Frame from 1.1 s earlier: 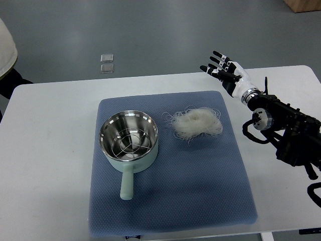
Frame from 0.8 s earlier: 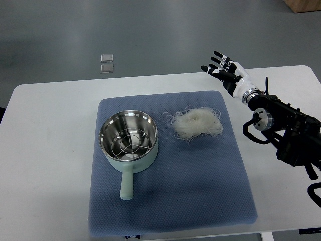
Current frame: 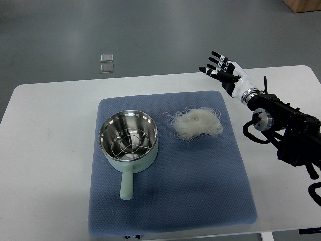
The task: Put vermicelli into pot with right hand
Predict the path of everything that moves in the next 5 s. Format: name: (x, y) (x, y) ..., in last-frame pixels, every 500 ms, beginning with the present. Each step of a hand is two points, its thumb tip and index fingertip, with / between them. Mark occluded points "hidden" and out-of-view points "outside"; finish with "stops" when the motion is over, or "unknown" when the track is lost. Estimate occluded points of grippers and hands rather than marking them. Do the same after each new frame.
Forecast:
white vermicelli bundle: (197, 124) (197, 124) (197, 124) (197, 124) (197, 124) (197, 124) (197, 125) (193, 118) (167, 94) (119, 115) (125, 138)
black and white robot hand: (200, 68)/(208, 65) (199, 68)/(207, 65) (191, 74)/(201, 66) (187, 92)/(185, 73) (190, 120)/(165, 94) (197, 135)/(168, 114) (205, 138)/(181, 116) (196, 127)/(180, 107) (172, 100)/(155, 79) (128, 120)/(102, 100) (136, 137)/(100, 120)

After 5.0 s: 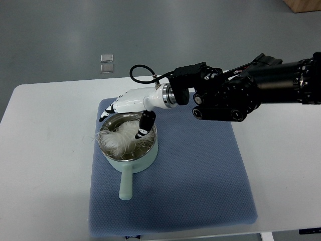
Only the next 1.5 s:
black and white robot hand: (136, 138)/(100, 120) (138, 107)/(114, 79) (161, 68)/(162, 37) (185, 59)/(199, 35)

